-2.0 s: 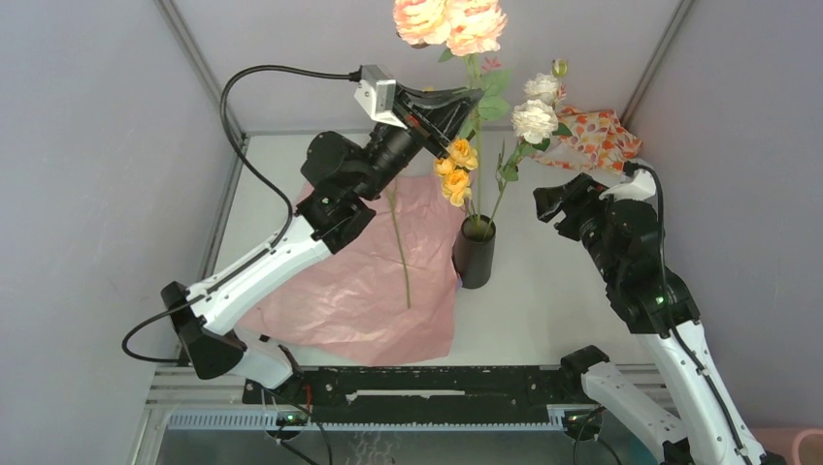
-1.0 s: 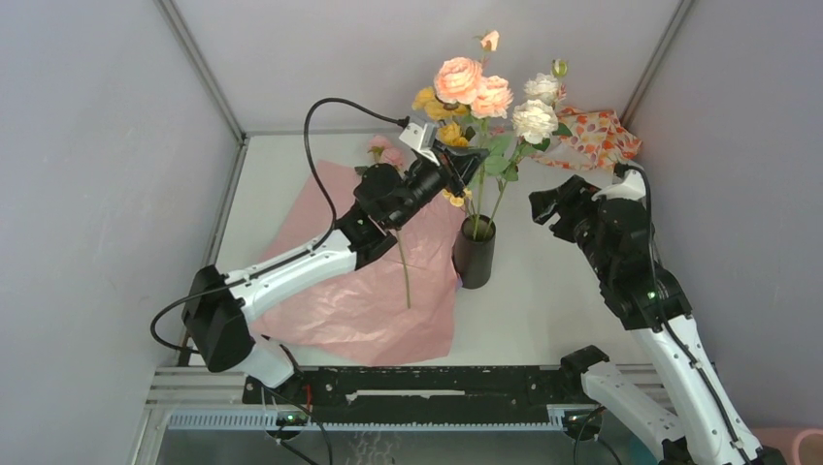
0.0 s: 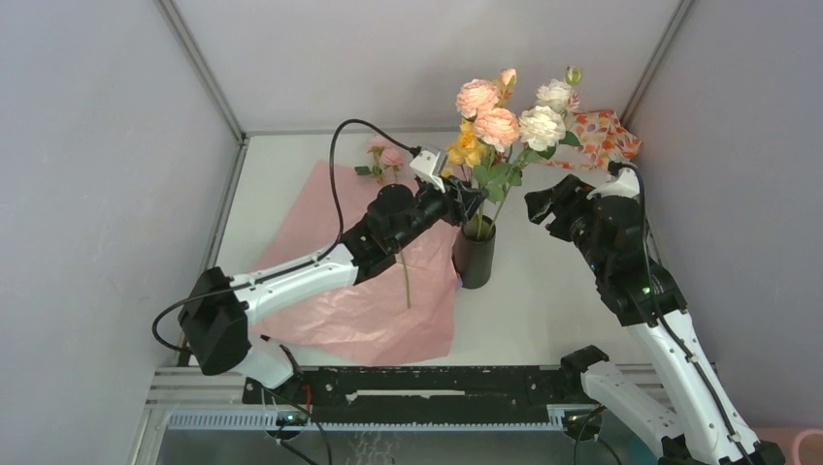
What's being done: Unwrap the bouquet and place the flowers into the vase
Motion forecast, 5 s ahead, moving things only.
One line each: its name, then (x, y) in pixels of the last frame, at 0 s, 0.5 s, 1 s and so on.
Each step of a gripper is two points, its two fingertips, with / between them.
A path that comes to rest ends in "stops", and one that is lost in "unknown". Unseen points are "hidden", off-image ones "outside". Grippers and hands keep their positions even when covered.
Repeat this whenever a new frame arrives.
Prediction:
pink rose stem: (391, 203) (391, 203) (391, 203) (391, 203) (391, 203) (391, 203) (390, 203) (388, 205) (376, 168) (358, 99) (356, 69)
robot's left gripper: (473, 184)/(487, 191) (426, 168)/(447, 175) (357, 153)/(374, 142) (377, 178)/(393, 170) (371, 187)/(384, 179) (373, 190)/(386, 183) (378, 187)/(385, 183) (382, 187)/(382, 187) (363, 146)/(363, 146) (347, 90)/(347, 90) (361, 64)/(361, 64)

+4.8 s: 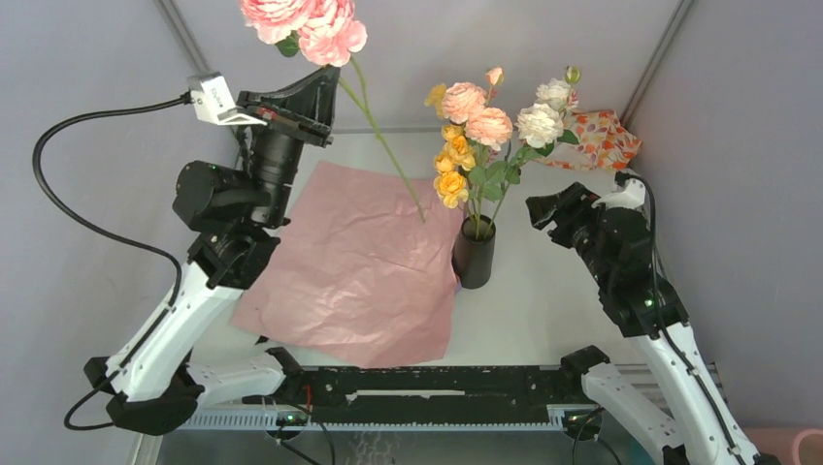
pink rose stem: (332, 68) (411, 71) (434, 74) (449, 79) (461, 97) (465, 116) (467, 136) (466, 142) (456, 142) (449, 141) (449, 141)
robot's left gripper: (336, 65)/(336, 65) (408, 73)/(408, 73) (431, 75)/(431, 75) (449, 82)/(449, 82) (457, 111)/(457, 111) (460, 134)/(460, 134) (462, 157)/(462, 157) (459, 175)/(463, 177) (445, 186)/(454, 189) (394, 183)/(404, 186) (312, 185)/(322, 184)
robot's right gripper: (530, 198)/(553, 210) (536, 198)/(559, 211) (537, 199)/(560, 212) (538, 199)/(560, 212) (536, 202)/(559, 214) (538, 203)/(560, 215) (540, 203)/(563, 216) (539, 204)/(562, 217) (537, 204)/(560, 217) (529, 196)/(555, 209) (538, 129)/(574, 148)

